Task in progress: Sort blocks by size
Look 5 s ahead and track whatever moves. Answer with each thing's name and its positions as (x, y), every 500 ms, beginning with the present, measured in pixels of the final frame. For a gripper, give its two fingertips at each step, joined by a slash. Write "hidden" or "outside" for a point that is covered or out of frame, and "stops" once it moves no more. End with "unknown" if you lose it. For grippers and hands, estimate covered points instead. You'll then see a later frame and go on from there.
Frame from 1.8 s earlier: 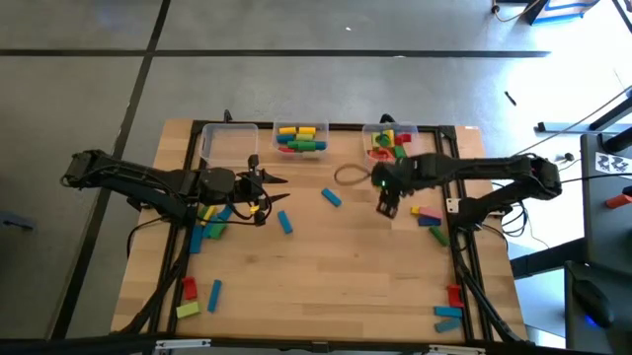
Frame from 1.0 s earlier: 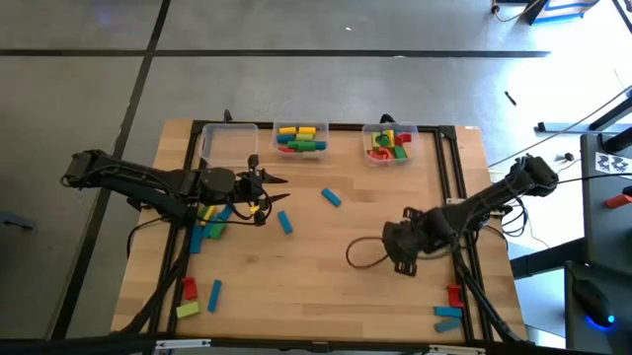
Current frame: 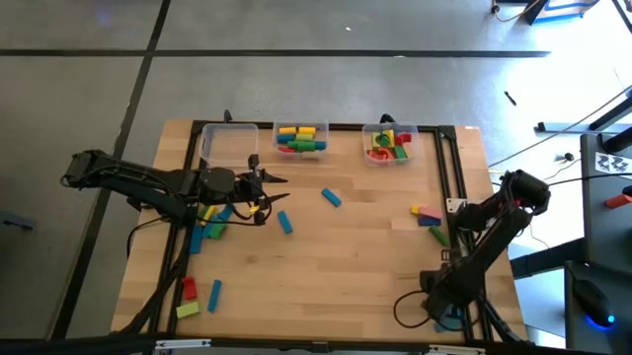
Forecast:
red arch block: hidden hidden hidden hidden hidden (390, 203) (382, 151) (392, 147) hidden (405, 153) (405, 153)
robot's left gripper: (288, 181)/(290, 193) (288, 181)/(290, 193) (288, 181)/(290, 193) (288, 181)/(290, 193) (288, 181)/(290, 193) (288, 182)/(290, 193) (288, 181)/(290, 193) (288, 181)/(290, 192) (288, 182)/(290, 194) (281, 184)/(283, 202) (245, 195)/(253, 207)
robot's right gripper: (453, 292)/(453, 279) (454, 292)/(454, 279) (456, 285)/(456, 283) (452, 284)/(452, 282) (419, 262)/(420, 261) (396, 199)/(398, 198) (405, 145)/(407, 144) (402, 141)/(405, 140) (395, 143)/(406, 138) (357, 184)/(363, 172) (347, 239)/(350, 224)

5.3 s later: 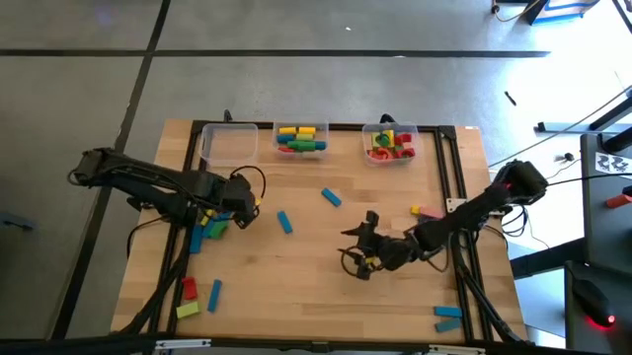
blue arch block: (223, 214) (223, 214) (223, 214) (224, 213) hidden (305, 184) (334, 176) (374, 155) (379, 142) (380, 147) (381, 152)
robot's left gripper: (235, 197)/(246, 208) (226, 198)/(237, 209) (223, 202)/(233, 212) (225, 205)/(231, 211) (240, 200)/(244, 207) (290, 189)/(294, 197) (335, 172)/(338, 179) (376, 152)/(379, 160) (380, 134)/(384, 141) (374, 128)/(380, 138) (369, 134)/(374, 146)
robot's right gripper: (339, 249)/(342, 234) (333, 249)/(336, 234) (333, 251)/(336, 236) (334, 251)/(336, 236) (333, 251)/(336, 236) (354, 242)/(358, 226) (366, 213)/(374, 199) stops

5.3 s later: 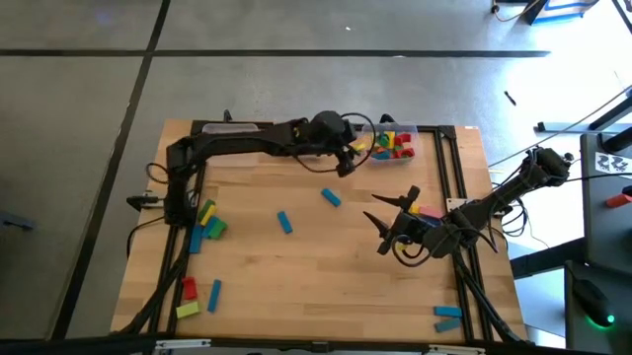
green arch block: (217, 229) hidden hidden hidden hidden hidden hidden (315, 205) (351, 172) (358, 159) (365, 147)
robot's left gripper: (355, 137)/(359, 149) (311, 155)/(316, 169) (254, 205)/(259, 218) (228, 221)/(237, 231) (215, 222)/(225, 230) (223, 231)/(230, 238) (260, 230)/(261, 231) (315, 199)/(315, 201) (355, 163)/(356, 165) (379, 138)/(381, 140) (374, 135)/(380, 142)
robot's right gripper: (365, 212)/(373, 197) (365, 212)/(373, 197) (362, 218)/(369, 202) (360, 225)/(366, 209) (358, 227)/(364, 211) (358, 227)/(364, 211) (358, 227)/(363, 211) (356, 228)/(362, 212) (356, 229)/(362, 212) (355, 233)/(360, 216) (355, 236)/(359, 219)

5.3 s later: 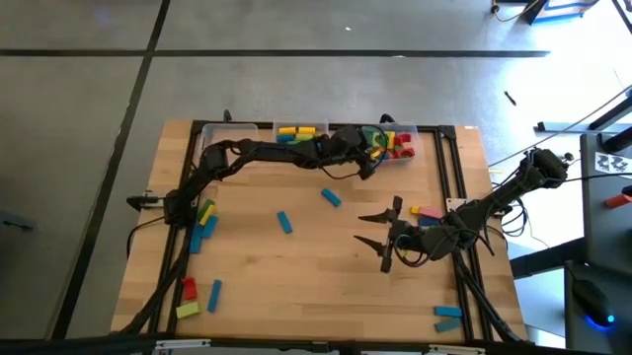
robot's left gripper: (372, 143)/(377, 152) (358, 149)/(363, 159) (338, 162)/(342, 173) (316, 187)/(318, 200) (290, 221)/(289, 235) (261, 251)/(259, 265) (251, 272)/(250, 286) (250, 273)/(250, 286) (224, 294)/(223, 307) (203, 306)/(205, 319) (187, 312)/(187, 326)

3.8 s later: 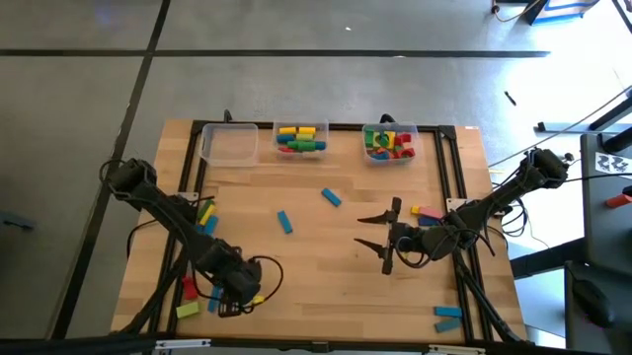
lime arch block: (188, 310) hidden hidden hidden hidden hidden hidden (266, 257) (304, 217) (342, 176) (375, 141)
robot's left gripper: (238, 283)/(238, 296) (211, 301)/(212, 314) (191, 316)/(192, 329) (186, 303)/(187, 317) (189, 301)/(190, 313) (196, 301)/(194, 310) (206, 289)/(206, 297) (261, 256)/(263, 265) (326, 207)/(328, 216) (360, 172)/(364, 180) (376, 137)/(381, 144)

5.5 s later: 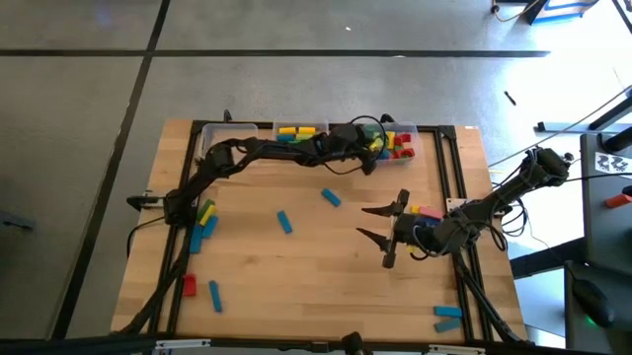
red arch block: (190, 285) (190, 285) (190, 285) (190, 285) (190, 285) hidden hidden hidden hidden hidden (365, 187)
robot's left gripper: (375, 141)/(382, 151) (354, 160)/(358, 173) (310, 196)/(313, 212) (269, 247)/(267, 264) (207, 270)/(208, 286) (192, 283)/(192, 299) (191, 283)/(191, 298) (189, 288)/(189, 290) (223, 276)/(223, 278) (305, 249)/(305, 252) (353, 212)/(353, 215)
robot's right gripper: (358, 229)/(362, 211) (358, 230)/(362, 213) (357, 232)/(362, 214) (349, 247)/(352, 230) stops

